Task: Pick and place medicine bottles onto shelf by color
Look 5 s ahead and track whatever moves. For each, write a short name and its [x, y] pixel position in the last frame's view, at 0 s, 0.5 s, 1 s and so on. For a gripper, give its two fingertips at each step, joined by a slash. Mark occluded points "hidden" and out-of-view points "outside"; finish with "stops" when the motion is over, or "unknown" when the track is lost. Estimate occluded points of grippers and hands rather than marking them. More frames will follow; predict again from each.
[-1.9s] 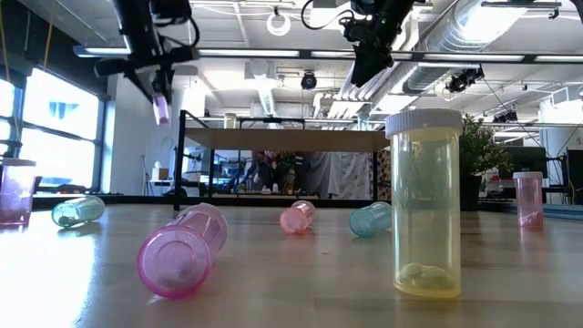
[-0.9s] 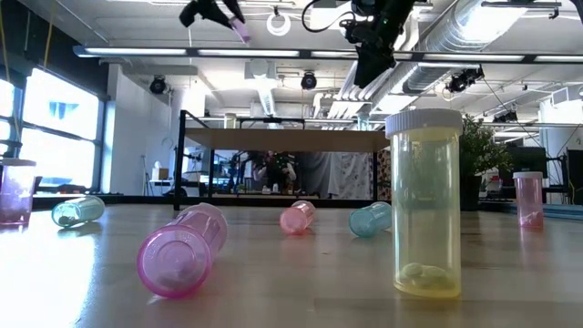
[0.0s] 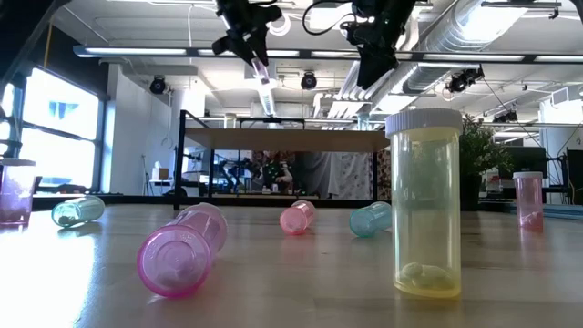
purple medicine bottle: [260, 70] [265, 97] [267, 117] [266, 122] [264, 125] [268, 126] stops
robot's left gripper: [260, 69]/[266, 66] [264, 94]/[271, 92] [266, 115]/[272, 113] [268, 121]/[275, 120] [266, 124]/[272, 123] [269, 124]/[276, 123] [269, 124]/[276, 123] [267, 124]/[278, 122] [271, 104]/[281, 101] [267, 63]/[277, 58] [285, 41]/[295, 33]
robot's right gripper: [360, 87]/[365, 90] [361, 87]/[366, 91] [361, 87]/[366, 91] [361, 87]/[366, 91] [361, 87]/[366, 91] [361, 87]/[366, 91] [361, 87]/[367, 91] [363, 88]/[368, 92] [372, 81]/[377, 85] [391, 55]/[394, 62] [426, 56]/[429, 67]

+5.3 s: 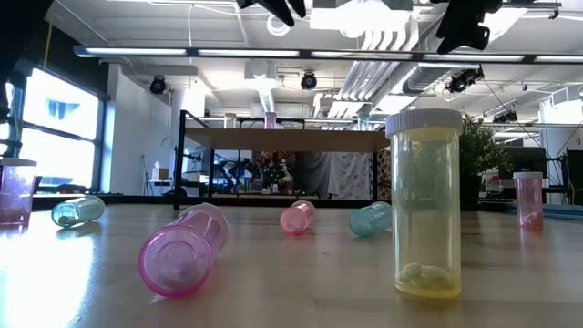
robot's left gripper: [292, 25]/[302, 18] outside outside outside outside outside outside outside outside [231, 0]/outside [229, 9]/outside
robot's right gripper: [439, 38]/[440, 54] [449, 1]/[445, 25] outside outside outside/[442, 23] [479, 49]/[478, 66] [500, 92]/[498, 103] [525, 120]/[517, 132] [530, 143]/[517, 153] [526, 158]/[514, 167] [534, 174]/[519, 181]

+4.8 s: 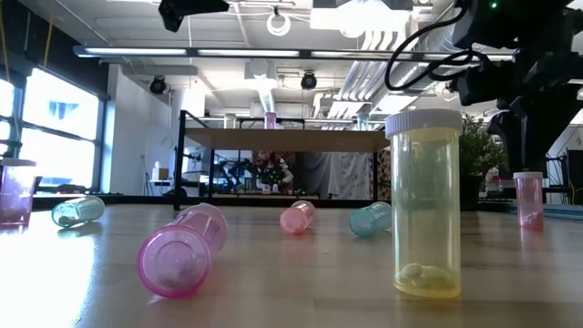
pink medicine bottle with white cap: [529, 200] [537, 214] stops
robot's left gripper: [230, 7]/outside [229, 10]/outside [228, 13]/outside [228, 20]/[232, 2] [229, 18]/[232, 0] [226, 22]/[226, 3] [225, 23]/[225, 5] [225, 21]/[225, 2] [225, 21]/[224, 1] [224, 23]/[222, 5] [215, 11]/outside
robot's right gripper: [528, 169]/[516, 176] [544, 185]/[527, 189] [540, 184]/[530, 189] [530, 184]/[540, 190] [573, 155]/outside outside outside outside outside outside [494, 101]/[516, 125]

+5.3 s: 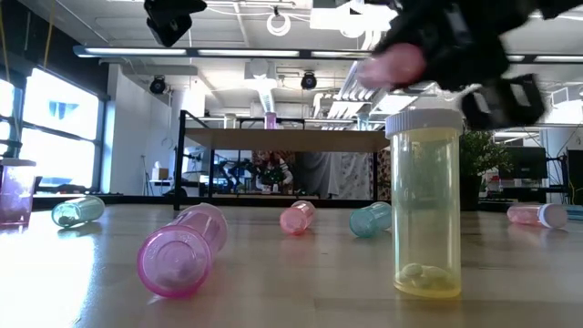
pink medicine bottle: [391, 67] [287, 14] hidden hidden hidden hidden hidden hidden hidden hidden hidden
robot's left gripper: [204, 7]/outside outside outside outside outside outside outside outside outside outside outside
robot's right gripper: [371, 65]/[383, 88] [278, 9]/[283, 26] outside outside outside outside outside outside outside outside outside

